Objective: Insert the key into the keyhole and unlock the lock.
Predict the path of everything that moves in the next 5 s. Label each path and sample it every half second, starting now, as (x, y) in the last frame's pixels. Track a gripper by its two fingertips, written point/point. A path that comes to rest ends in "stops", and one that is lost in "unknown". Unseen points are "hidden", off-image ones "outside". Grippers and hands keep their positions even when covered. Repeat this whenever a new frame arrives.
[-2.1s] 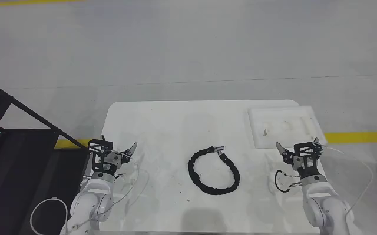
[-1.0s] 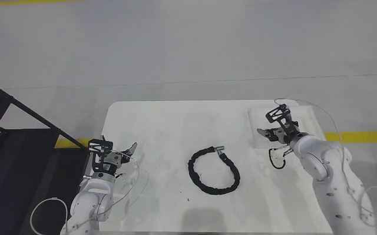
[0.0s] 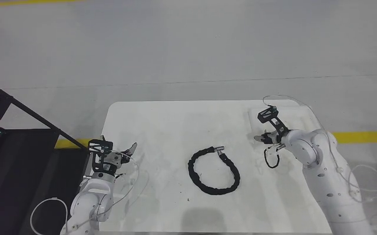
small metal key: (265, 133) (265, 133) (266, 131) (264, 132) (258, 142) (257, 146) stops
left gripper: (103, 136)/(136, 143) (103, 136)/(136, 143) (103, 136)/(136, 143) (103, 136)/(136, 143) (103, 136)/(136, 143) (103, 136)/(136, 143) (106, 134)/(139, 142) (111, 132)/(143, 142) (148, 131)/(175, 146) (188, 131)/(208, 153) (202, 135)/(218, 160)
right gripper: (254, 137)/(280, 126) (260, 134)/(271, 130) (265, 132)/(268, 130) (265, 133)/(267, 130) (262, 142)/(263, 139) (262, 146)/(263, 143) stops

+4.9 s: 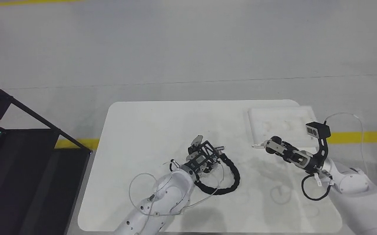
small metal key: (259, 146) (259, 146) (259, 146) (259, 146) (259, 146) (259, 146) (259, 146) (259, 146) (259, 146) (259, 146) (248, 145)
black sleeved chain lock: (214, 170) (214, 170) (214, 170) (214, 170) (214, 170) (214, 170) (212, 168) (210, 165) (200, 151) (191, 150) (190, 151)
left gripper: (201, 136)/(217, 160) (206, 130)/(222, 160) (212, 136)/(223, 160) (215, 140)/(222, 158) (213, 142)/(219, 155) (212, 145)/(215, 152) (209, 143)/(210, 147) (205, 139)/(205, 143) (194, 127)/(195, 130) (185, 125)/(186, 128) (183, 126)/(185, 129)
right gripper: (263, 146)/(265, 143) (263, 146)/(265, 143) (263, 146)/(265, 143) (263, 146)/(265, 143) (263, 146)/(265, 143) (263, 146)/(265, 143) (263, 146)/(265, 143) (263, 146)/(265, 143) (263, 146)/(265, 143) (263, 146)/(265, 143) (253, 145)/(254, 142)

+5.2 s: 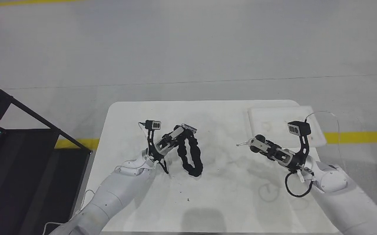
small metal key: (243, 144) (238, 137) (228, 134) (210, 137) (213, 142) (213, 139) (210, 138) (208, 138) stops
black sleeved chain lock: (190, 150) (187, 155) (184, 157) (181, 155) (181, 155) (186, 154) stops
left gripper: (183, 126)/(185, 129) (180, 129)/(183, 133) (180, 132)/(183, 135) (183, 134)/(187, 136) (182, 132)/(186, 135) (186, 132)/(189, 135) stops
right gripper: (247, 144)/(249, 141) (242, 137)/(243, 134) (231, 134)/(233, 131) (213, 137)/(215, 135) (216, 143)/(218, 140) (216, 140)/(218, 138) (213, 139)/(215, 136) (212, 139)/(213, 136) stops

